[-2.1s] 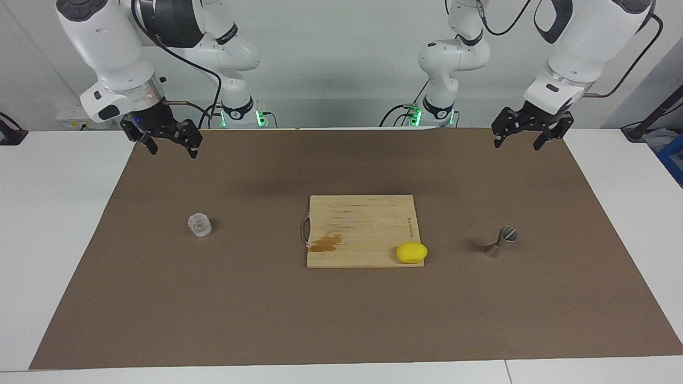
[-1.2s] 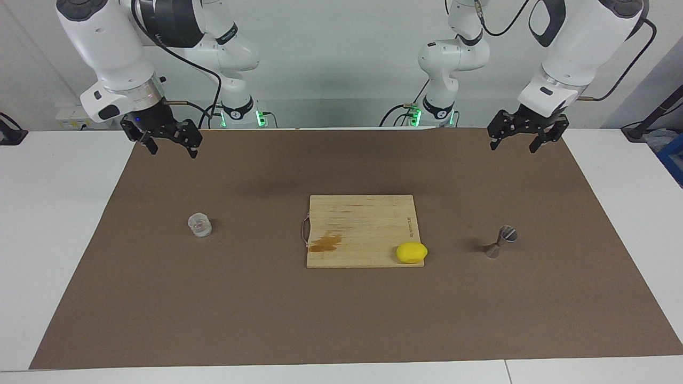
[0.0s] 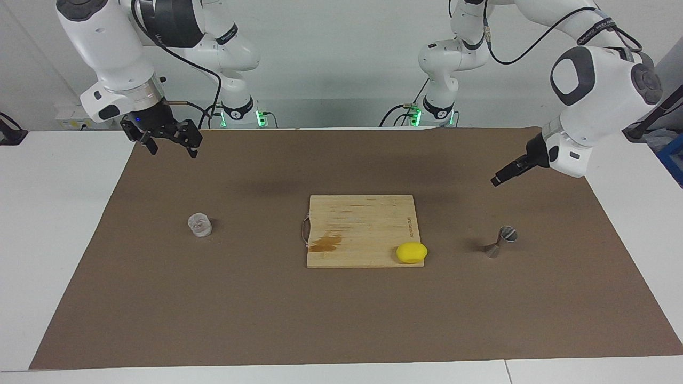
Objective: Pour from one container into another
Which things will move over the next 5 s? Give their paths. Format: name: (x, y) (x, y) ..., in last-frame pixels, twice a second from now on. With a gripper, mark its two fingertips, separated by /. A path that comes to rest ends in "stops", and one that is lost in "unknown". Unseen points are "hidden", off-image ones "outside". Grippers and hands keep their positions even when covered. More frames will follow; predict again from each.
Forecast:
metal jigger: (501, 241) (501, 241) (501, 241) (501, 241) (501, 241) (501, 241) (501, 241) (499, 240) (489, 235) (451, 225) (403, 223)
robot's left gripper: (495, 182)/(517, 171) (527, 201)/(527, 179) (529, 219)/(513, 193) (530, 230)/(510, 203) (534, 243)/(510, 217) (524, 245)/(501, 220) (518, 246)/(497, 223) (512, 243)/(499, 228) (504, 238)/(493, 223) (465, 227)/(456, 210) (405, 224)/(396, 207)

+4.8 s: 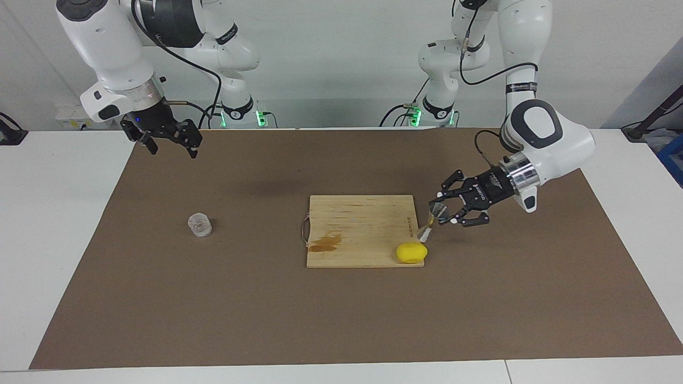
metal jigger: (431, 223) (371, 223) (336, 224) (336, 231) stops
robot's left gripper: (435, 223)/(426, 206) (375, 224)/(365, 208) (341, 226)/(330, 212) (342, 234)/(331, 221) (334, 232)/(324, 219) (334, 232)/(323, 219) (335, 233)/(324, 221) (341, 234)/(321, 212) (342, 219)/(320, 194) (386, 220)/(375, 190) (457, 226)/(449, 198)
robot's right gripper: (157, 151)/(194, 155) (157, 151)/(194, 155) (154, 150)/(189, 155) (158, 147)/(185, 163) (163, 165)/(172, 189) (162, 180)/(163, 206) (171, 199)/(169, 225) (179, 212)/(179, 237) (182, 219)/(182, 243) (192, 219)/(192, 242) (200, 216)/(201, 240)

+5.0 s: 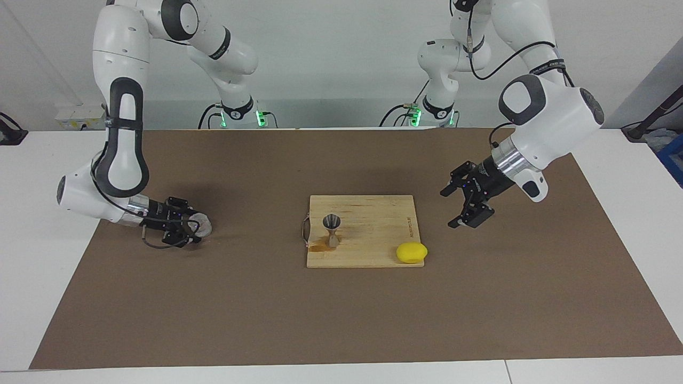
small clear glass: (200, 224) (200, 224) (200, 223) (205, 222) (231, 225) (276, 227) (308, 229) stops
robot's left gripper: (454, 225)/(445, 197) (486, 228)/(489, 205) (498, 223)/(518, 206) (500, 194)/(534, 189) (502, 148)/(539, 146) (505, 139)/(540, 138) (507, 131)/(543, 131) (509, 128)/(546, 127) (512, 129)/(548, 127) (509, 129)/(545, 128) (508, 132)/(543, 132)
robot's right gripper: (200, 216)/(200, 240) (205, 217)/(206, 239) (208, 221)/(208, 234) (210, 220)/(209, 234) (240, 224)/(237, 240) (276, 226)/(274, 243) (308, 229)/(306, 245) (312, 230)/(313, 245) (310, 226)/(314, 240) stops

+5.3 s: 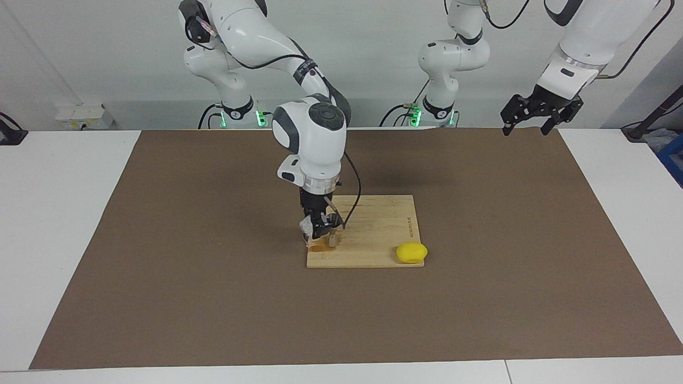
small clear glass: (311, 225) (309, 224) (309, 224) (308, 223) (308, 223) (310, 221) (310, 219) (302, 224) (290, 229) (255, 239) (238, 239)
robot's right gripper: (309, 223)/(316, 236) (307, 223)/(314, 236) (307, 222)/(314, 236) (306, 221)/(313, 234) (306, 221)/(313, 234) (307, 219)/(314, 232) (310, 216)/(317, 230) (301, 220)/(306, 235) (285, 231)/(288, 246) (261, 239)/(262, 254) (239, 237)/(238, 252)

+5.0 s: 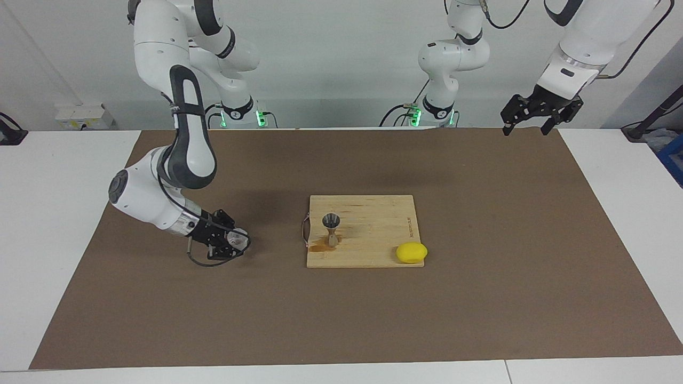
small clear glass: (237, 239) (220, 233) (202, 227) (198, 228) stops
robot's right gripper: (238, 237)/(237, 251) (226, 231)/(226, 244) (211, 227)/(211, 239) (196, 221)/(195, 242) (179, 205)/(194, 222) (195, 192)/(225, 200) (153, 155)/(190, 162) (159, 151)/(197, 156) (161, 151)/(199, 157) (160, 155)/(198, 159) (155, 154)/(193, 159)

